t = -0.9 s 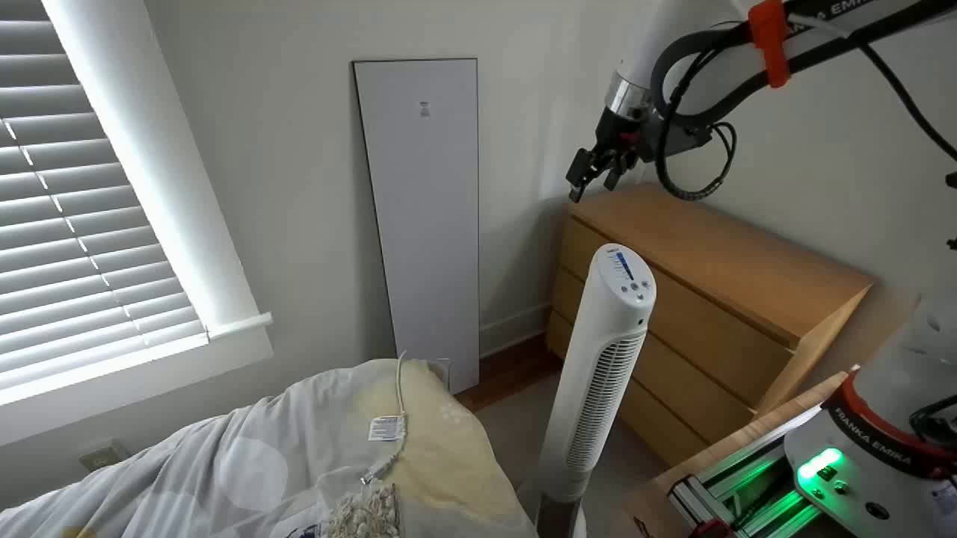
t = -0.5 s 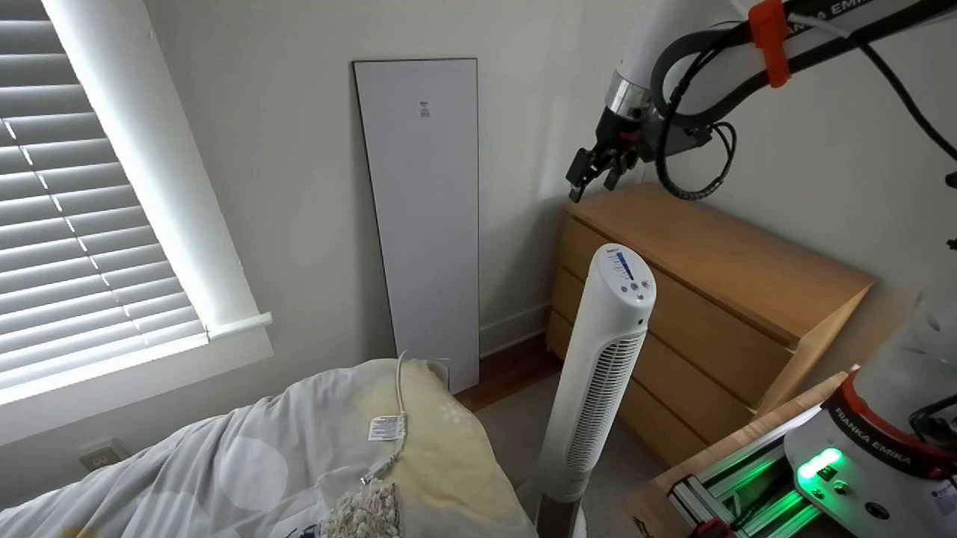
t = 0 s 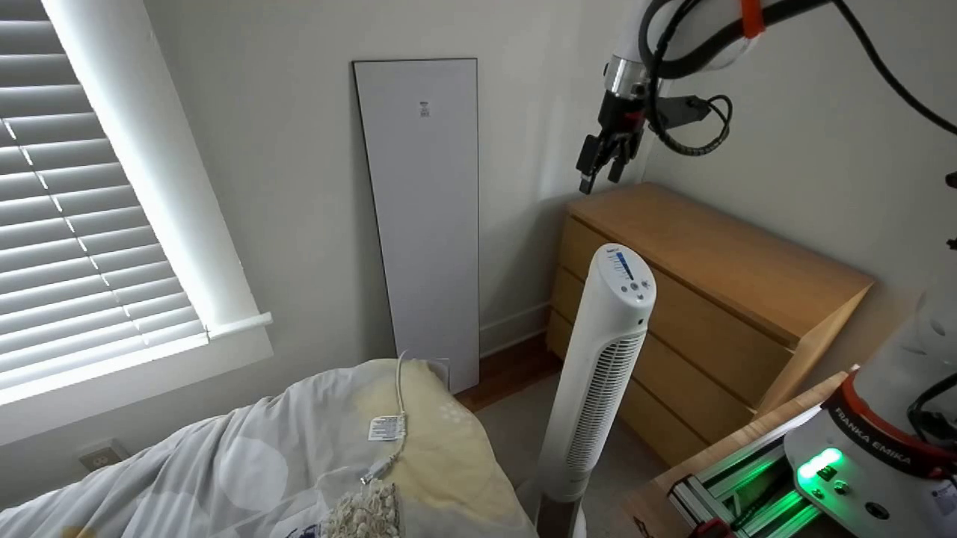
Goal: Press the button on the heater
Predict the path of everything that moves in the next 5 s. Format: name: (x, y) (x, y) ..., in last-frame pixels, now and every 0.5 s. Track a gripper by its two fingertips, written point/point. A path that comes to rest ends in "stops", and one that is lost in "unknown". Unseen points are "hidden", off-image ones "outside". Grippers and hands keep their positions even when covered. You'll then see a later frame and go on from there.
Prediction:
gripper: (611, 181)/(585, 193) (602, 187)/(590, 197) (591, 214)/(592, 219) (589, 215)/(591, 219) (589, 215)/(591, 219) (589, 217)/(592, 222) (591, 232)/(597, 237) (596, 240)/(604, 246) (602, 248)/(615, 250) stops

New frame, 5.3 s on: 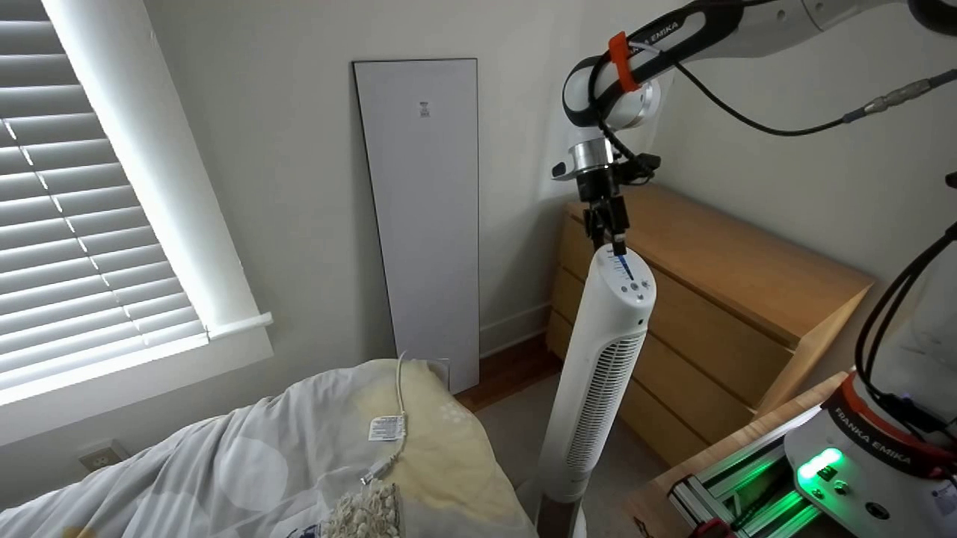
white tower heater: (589, 393) (589, 393) (590, 394) (594, 398) (593, 396) (589, 387) (576, 365) (549, 351) (574, 358) (555, 351) (559, 353)
gripper: (603, 257)/(621, 255) (602, 258)/(621, 256) (605, 269)/(621, 267) (615, 276)/(628, 273) (614, 275)/(628, 271) (610, 266)/(623, 263) (607, 203)/(620, 198) (612, 168)/(625, 162) (602, 175)/(613, 170) (574, 161)/(579, 162) (583, 163)/(576, 173)

